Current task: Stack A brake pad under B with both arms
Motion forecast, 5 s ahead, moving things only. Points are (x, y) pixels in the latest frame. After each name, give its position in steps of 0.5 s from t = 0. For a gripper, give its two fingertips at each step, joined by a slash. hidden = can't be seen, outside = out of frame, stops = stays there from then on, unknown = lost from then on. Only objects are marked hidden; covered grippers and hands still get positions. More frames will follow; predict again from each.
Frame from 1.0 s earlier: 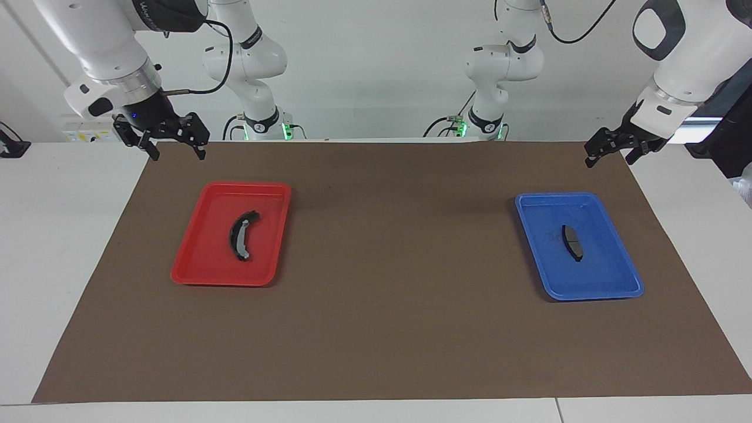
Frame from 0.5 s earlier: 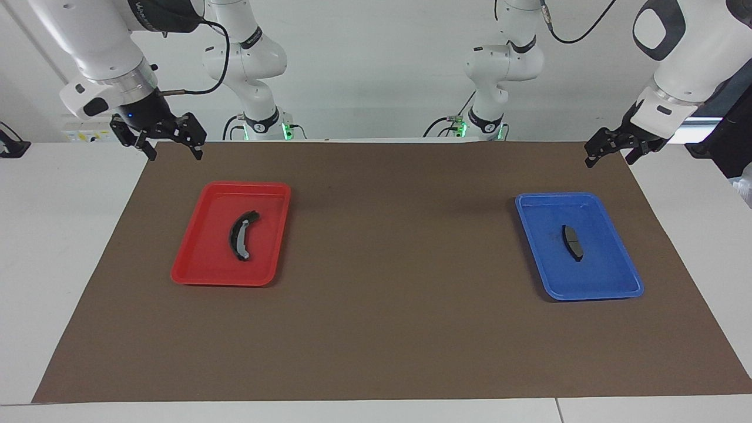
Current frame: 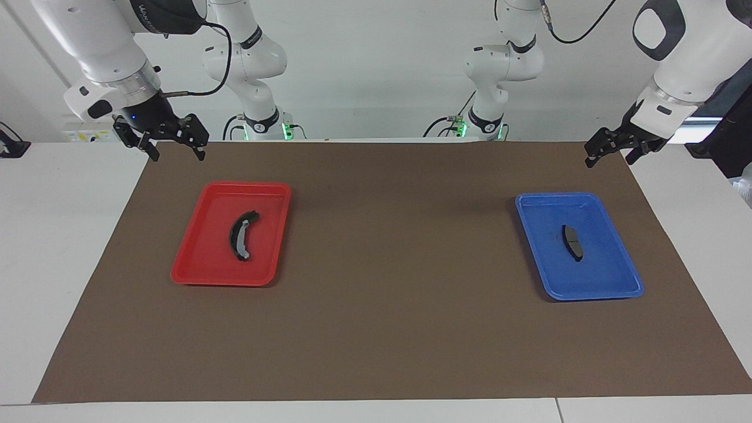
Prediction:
small dark brake pad: (572, 242) (572, 242) (572, 242) (572, 242) (572, 242) (572, 242) (572, 242) (574, 243) (556, 243) (499, 242) (417, 240)
robot's left gripper: (592, 164)/(629, 161) (592, 164)/(629, 161) (598, 174)/(634, 170) (571, 215)/(605, 213) (554, 238)/(585, 237) (564, 237)/(593, 237) (561, 240)/(589, 240) (563, 241)/(581, 241) (569, 238)/(582, 238) (490, 238)/(503, 237) (408, 237)/(420, 236)
robot's right gripper: (157, 158)/(200, 157) (173, 184)/(213, 183) (205, 223)/(239, 223) (219, 236)/(249, 235) (226, 241)/(247, 240) (226, 239)/(241, 239) (216, 236)/(232, 235) stops

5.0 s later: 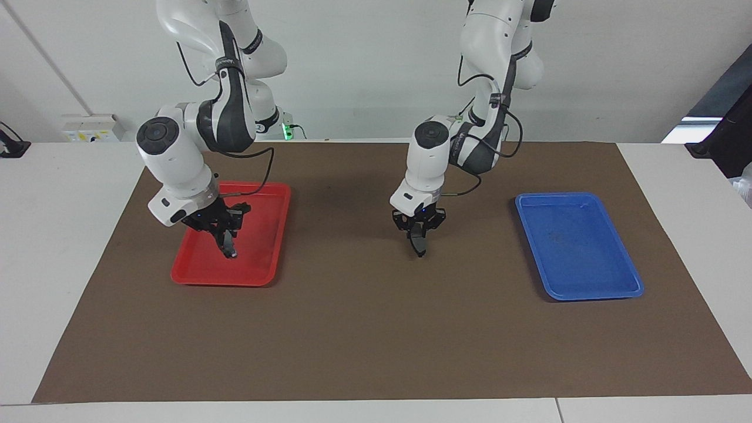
curved black and grey brake shoe: (228, 234) (229, 234) (308, 228) (381, 229) (411, 242) stops
robot's left gripper: (408, 237)/(420, 236) (401, 245)/(427, 244) (446, 245)/(478, 241) (525, 225)/(559, 222) (586, 191)/(623, 189) (598, 176)/(635, 173) (599, 167)/(637, 165) (582, 164)/(622, 164) (576, 162)/(615, 163) (575, 159)/(613, 160) (581, 159)/(618, 158)
robot's right gripper: (217, 236)/(233, 235) (217, 236)/(233, 235) (274, 230)/(291, 228) (375, 234)/(390, 232) (401, 249)/(415, 246) (400, 249)/(414, 246) (398, 248)/(418, 244) (326, 233)/(363, 234) (181, 184)/(221, 188) (138, 150)/(178, 153) (132, 152)/(172, 155)

